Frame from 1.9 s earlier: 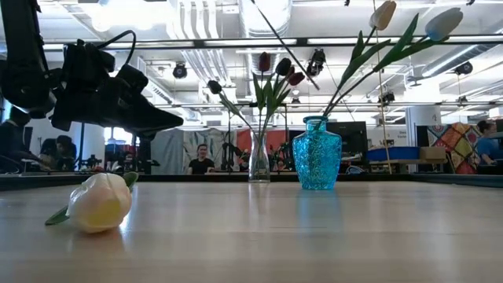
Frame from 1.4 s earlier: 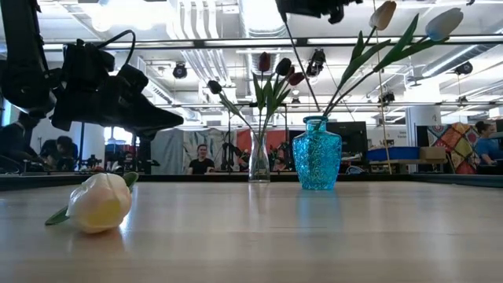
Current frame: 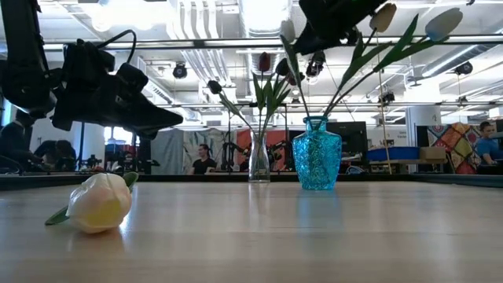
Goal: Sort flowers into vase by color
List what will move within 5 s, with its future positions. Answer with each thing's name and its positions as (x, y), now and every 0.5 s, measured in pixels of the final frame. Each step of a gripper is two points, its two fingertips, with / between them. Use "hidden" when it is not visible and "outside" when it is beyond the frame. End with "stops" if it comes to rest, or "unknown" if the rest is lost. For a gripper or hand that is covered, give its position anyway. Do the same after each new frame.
peach tulip: (97, 201) (97, 201) (97, 201) (97, 201) (97, 201) (158, 139) (235, 61) (276, 15) (289, 15) (296, 28) (298, 39)
robot's left gripper: (182, 120)/(182, 120) (192, 116)/(192, 116) (173, 134)/(173, 134) (127, 147)/(126, 147) (115, 177)/(90, 174) (133, 202)/(119, 202) (161, 141)/(161, 141) outside (289, 7)/(289, 7) (298, 24)/(298, 24) (302, 38)/(302, 38)
robot's right gripper: (292, 51)/(300, 53) (308, 37)/(314, 39) (307, 18)/(312, 21) (318, 19)/(321, 20) (322, 21)/(324, 22) (323, 22)/(325, 23) (334, 16)/(335, 18) outside outside stops

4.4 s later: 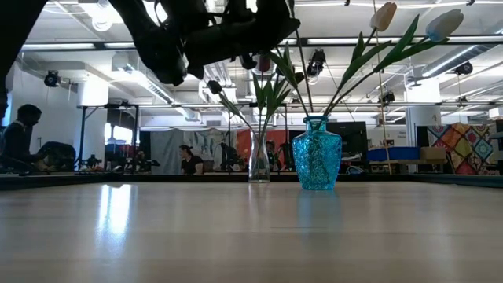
peach tulip: (296, 25) (297, 37) (297, 58) (296, 64) (296, 66) (296, 66) (296, 66) (294, 67) (292, 68) stops
peach tulip: (354, 65) (354, 65) (354, 65) (354, 65) (354, 65) (354, 65) (354, 65) (351, 65) (346, 64) (341, 63) (340, 63)
robot's left gripper: (298, 22)/(298, 22) (301, 35)/(301, 35) (303, 50)/(305, 47) (302, 56)/(307, 51) (293, 61)/(298, 56) (269, 60)/(273, 55) (215, 58)/(216, 55) (196, 59)/(196, 58) (193, 65)/(193, 65) stops

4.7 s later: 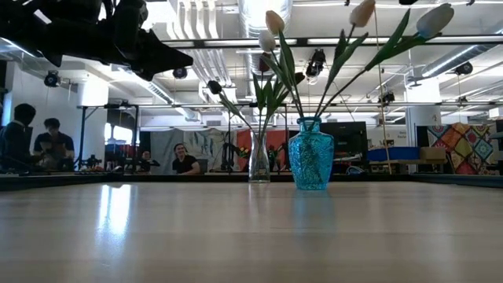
robot's left gripper: (192, 61)/(192, 61) (192, 62)/(192, 62) (188, 69)/(188, 69) (186, 71)/(186, 71) (182, 76)/(182, 76) (173, 73)/(173, 73) (163, 67)/(163, 67) (160, 68)/(160, 68) (159, 68)/(159, 68) (149, 75)/(149, 75) (137, 86)/(137, 86)
robot's right gripper: outside outside outside outside outside outside (408, 16)/(408, 16) (399, 39)/(399, 39) (393, 65)/(393, 65) (389, 79)/(389, 79) (389, 83)/(389, 83)

